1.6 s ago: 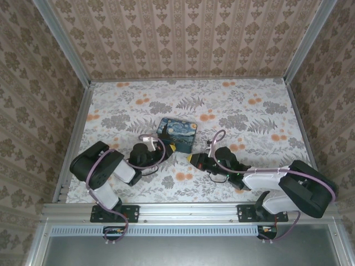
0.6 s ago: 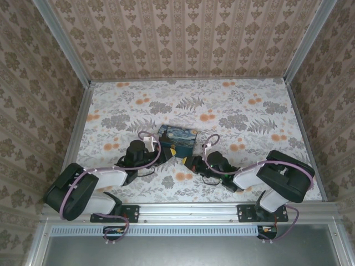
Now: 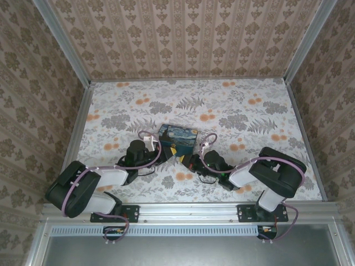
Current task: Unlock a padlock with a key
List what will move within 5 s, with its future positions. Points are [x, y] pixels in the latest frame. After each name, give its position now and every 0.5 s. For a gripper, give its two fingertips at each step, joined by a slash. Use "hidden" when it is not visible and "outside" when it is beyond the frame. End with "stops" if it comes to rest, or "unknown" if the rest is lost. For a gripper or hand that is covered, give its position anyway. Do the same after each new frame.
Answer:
Starry Night tin box: [177, 141] [177, 140] [177, 140] [177, 139] [174, 136] [172, 135] [173, 134] [173, 132] [174, 130] [173, 131] [172, 133]
small teal padlock: [175, 155] [176, 155] [176, 154] [176, 154] [176, 150] [176, 148] [177, 147] [177, 145] [179, 144] [179, 144] hidden
robot's left gripper: [175, 150]/[176, 149] [175, 149]/[176, 149] [175, 149]/[175, 149] [175, 149]/[176, 149] [175, 144]/[175, 144] [175, 143]/[176, 143] [178, 143]/[178, 142] [176, 140]/[177, 140] [177, 139]/[177, 138] [178, 141]/[178, 140] [180, 144]/[180, 143]
robot's right gripper: [179, 158]/[180, 158] [179, 157]/[179, 157] [179, 155]/[179, 155] [179, 154]/[180, 154] [178, 150]/[179, 150] [180, 147]/[180, 147] [182, 146]/[182, 147] [181, 144]/[181, 144] [183, 140]/[183, 140] [182, 138]/[182, 138] [185, 142]/[185, 142]

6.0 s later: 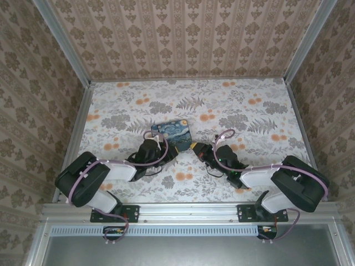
robot's left gripper: [176, 150]/[178, 149] [172, 152]/[179, 147] [172, 143]/[177, 139] [175, 142]/[179, 138] [177, 139]/[180, 136] [177, 139]/[179, 137] [178, 139]/[180, 137] [179, 138]/[179, 138] [176, 130]/[176, 130] [180, 132]/[180, 132] [181, 133]/[181, 133]
robot's right gripper: [191, 144]/[192, 145] [192, 145]/[192, 146] [187, 140]/[187, 140] [184, 138]/[184, 138] [182, 138]/[182, 138] [182, 138]/[182, 138] [182, 138]/[182, 138] [181, 139]/[181, 139] [193, 128]/[196, 133] [184, 133]/[187, 134] [182, 134]/[183, 135]

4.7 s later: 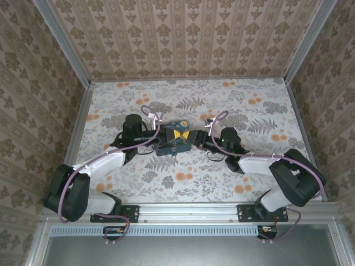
robot's left gripper: [181, 133]/[181, 133] [181, 133]/[181, 133] [181, 134]/[181, 134] [181, 134]/[181, 134] [181, 134]/[181, 134] [180, 135]/[180, 134] [180, 133]/[181, 133] [165, 138]/[171, 135] [168, 158]/[177, 158] [168, 153]/[178, 155] [171, 153]/[180, 156]

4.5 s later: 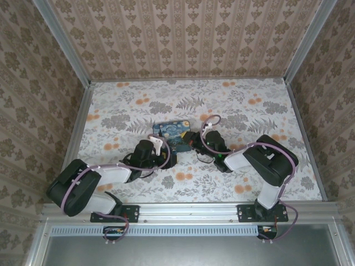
robot's left gripper: [169, 153]/[178, 155] [171, 153]/[180, 156] [170, 150]/[179, 153] [175, 148]/[183, 149] [175, 146]/[182, 146] [176, 145]/[183, 146] [176, 145]/[182, 144] [175, 147]/[182, 146] [175, 145]/[180, 144] [175, 145]/[178, 144] [176, 144]/[177, 143]

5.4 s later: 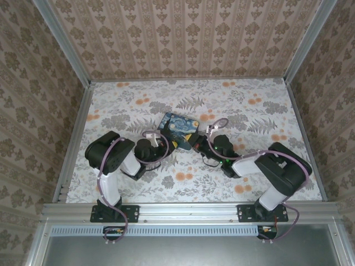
robot's right gripper: [186, 136]/[186, 136] [187, 153]/[187, 153] [187, 155]/[188, 155] [188, 151]/[188, 152] [185, 149]/[186, 150] [185, 147]/[186, 147] [185, 146]/[186, 147] [185, 146]/[185, 146] [184, 146]/[185, 146] [184, 144]/[184, 144] [183, 142]/[183, 142]

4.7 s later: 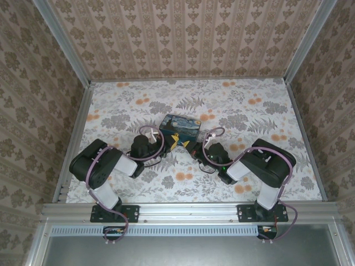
robot's right gripper: [184, 143]/[184, 143] [183, 141]/[183, 141] [183, 141]/[183, 141] [181, 140]/[181, 140] [182, 139]/[183, 139] [184, 138]/[184, 138] [182, 138]/[183, 139] [185, 139]/[191, 143] [183, 152]/[192, 148] [180, 153]/[186, 147] [179, 150]/[184, 146]

